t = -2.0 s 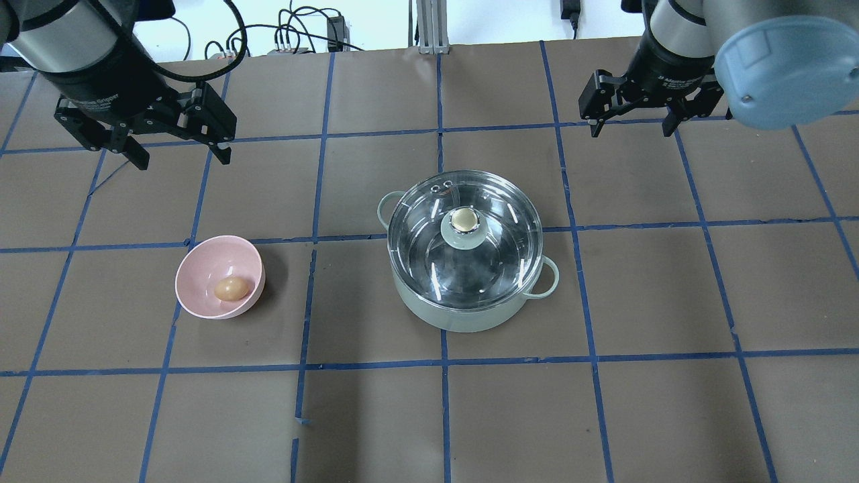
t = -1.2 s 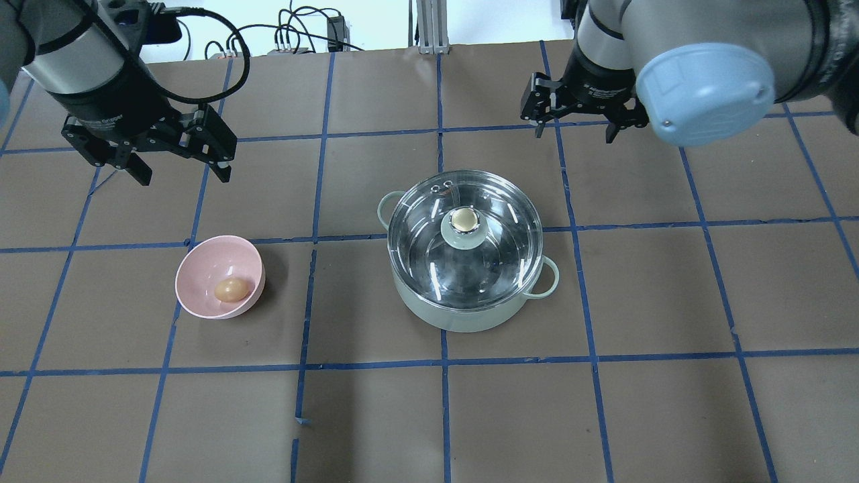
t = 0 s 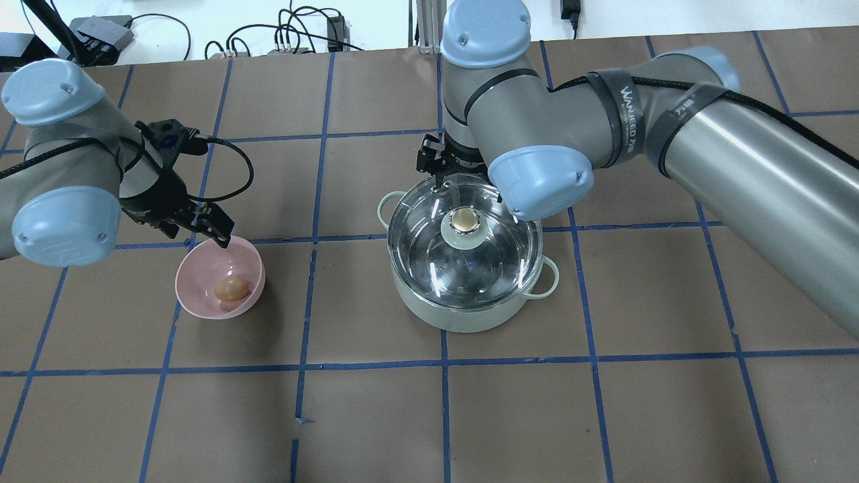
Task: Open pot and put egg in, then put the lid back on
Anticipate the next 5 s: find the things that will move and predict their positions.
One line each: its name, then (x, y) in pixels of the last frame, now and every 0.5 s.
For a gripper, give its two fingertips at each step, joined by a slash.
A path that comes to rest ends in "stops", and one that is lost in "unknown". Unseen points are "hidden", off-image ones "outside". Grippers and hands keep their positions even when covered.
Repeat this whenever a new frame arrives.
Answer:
glass pot lid: (464, 239) (464, 239) (464, 239) (464, 239) (463, 238) (461, 238) (460, 236) (466, 224) (501, 201) (554, 168) (603, 152)
robot's left gripper: (177, 234)/(225, 242) (189, 241)/(230, 258) (197, 260)/(228, 285) (203, 263)/(230, 292) (212, 259)/(236, 290) (217, 254)/(233, 290) (221, 250)/(233, 288) (222, 251)/(234, 290) (222, 255)/(234, 294) stops
robot's right gripper: (443, 186)/(498, 200) (440, 199)/(495, 214) (444, 213)/(498, 228) (442, 212)/(496, 228) (437, 213)/(490, 231) (440, 218)/(480, 230) (447, 218)/(476, 227) (454, 199)/(484, 209) (490, 171)/(522, 180) (537, 137)/(571, 145) (596, 120)/(632, 125)

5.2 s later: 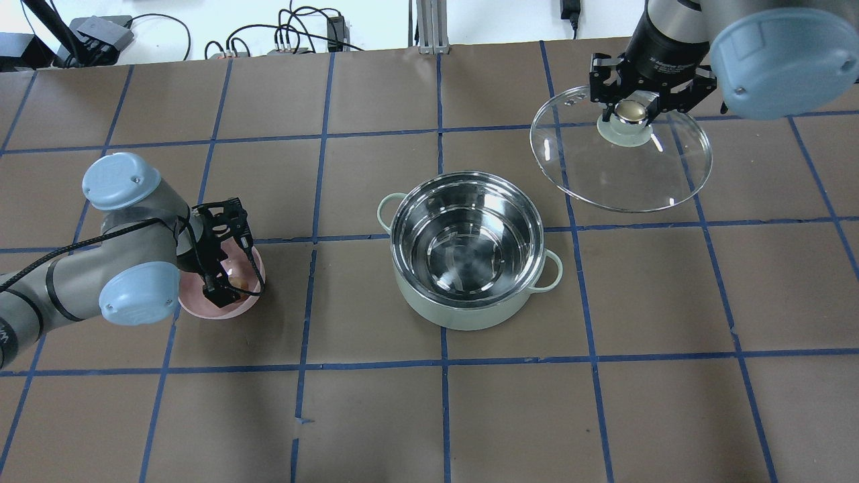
glass pot lid: (621, 149) (630, 146) (639, 142) (641, 142) (642, 142) (645, 143) (644, 144) (645, 140) stops
brown egg: (234, 284) (234, 284) (233, 279) (232, 277) (230, 276) (214, 265) (213, 217) (280, 185) (361, 194) (444, 208) (453, 208)
robot's left gripper: (223, 261)/(235, 298) (224, 263)/(235, 297) (226, 270)/(234, 293) (227, 273)/(233, 292) (225, 271)/(232, 290) (213, 256)/(222, 275) (205, 208)/(220, 224) (271, 172)/(293, 184) (383, 175)/(409, 181) (434, 199)/(460, 203) (447, 203)/(472, 207)
robot's right gripper: (607, 119)/(643, 124) (615, 117)/(652, 122) (625, 113)/(662, 117) (629, 112)/(666, 116) (629, 113)/(666, 117) (630, 114)/(667, 117) (628, 115)/(665, 118) (630, 111)/(667, 114) (633, 113)/(669, 116) stops

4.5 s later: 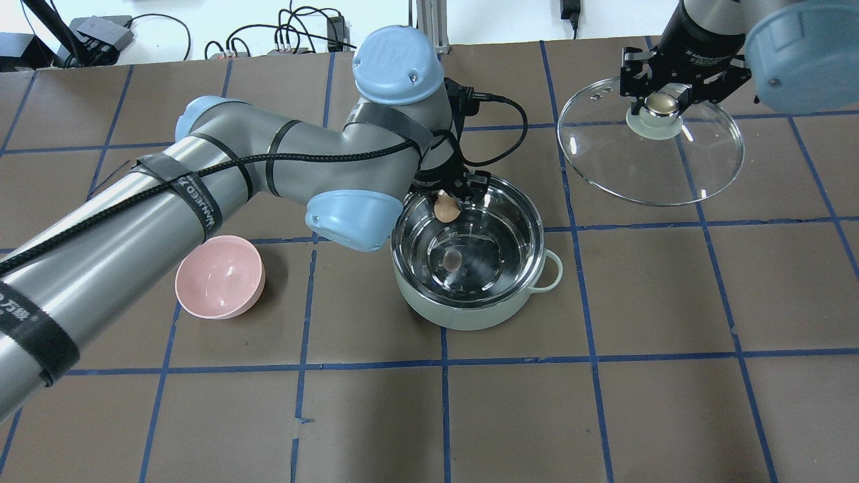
glass pot lid: (651, 141) (651, 141) (651, 142) (644, 143) (635, 143) (621, 144) (550, 155) (487, 167) (463, 187) (462, 214) (463, 230)
brown egg: (446, 208) (454, 208) (462, 208) (464, 210) (466, 212) (467, 213) (467, 213) (467, 213) (467, 213) (467, 213) hidden
robot's left gripper: (435, 199)/(461, 203) (447, 203)/(472, 207) (451, 200)/(476, 204) (442, 190)/(482, 197) (385, 170)/(432, 174) (280, 181)/(338, 181) (165, 177)/(230, 180) (166, 180)/(232, 184) (163, 170)/(233, 175) (157, 165)/(227, 171) (155, 166)/(226, 172)
robot's right gripper: (636, 112)/(673, 116) (637, 113)/(673, 116) (636, 114)/(673, 117) (636, 114)/(673, 117) (635, 114)/(672, 117) (609, 114)/(645, 119) (526, 125)/(560, 130) (473, 139)/(505, 144) (452, 161)/(482, 168) (452, 190)/(483, 197) (453, 205)/(484, 212)

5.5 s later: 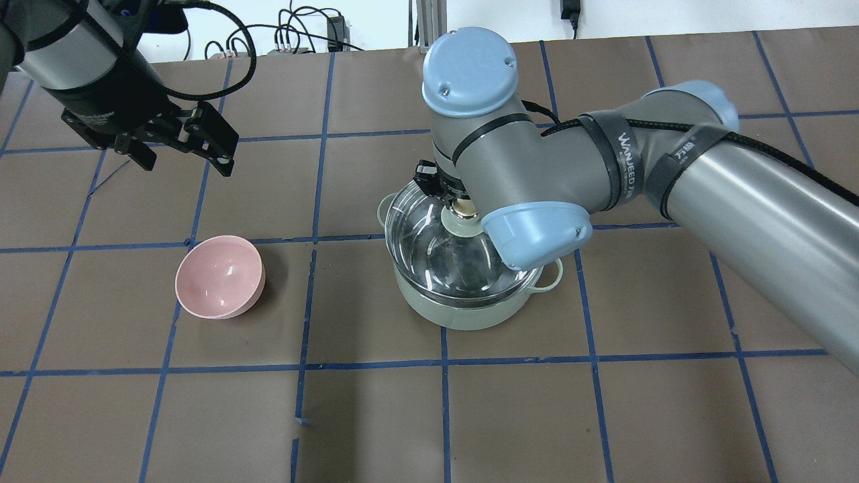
robot's right gripper: (452, 207)/(483, 215) (452, 209)/(483, 217) (451, 212)/(482, 219) (452, 211)/(482, 219) (451, 209)/(484, 217) (450, 200)/(492, 211) (471, 167)/(518, 180) (548, 109)/(612, 119) (589, 113)/(657, 118) (584, 135)/(652, 139) (581, 153)/(649, 158)

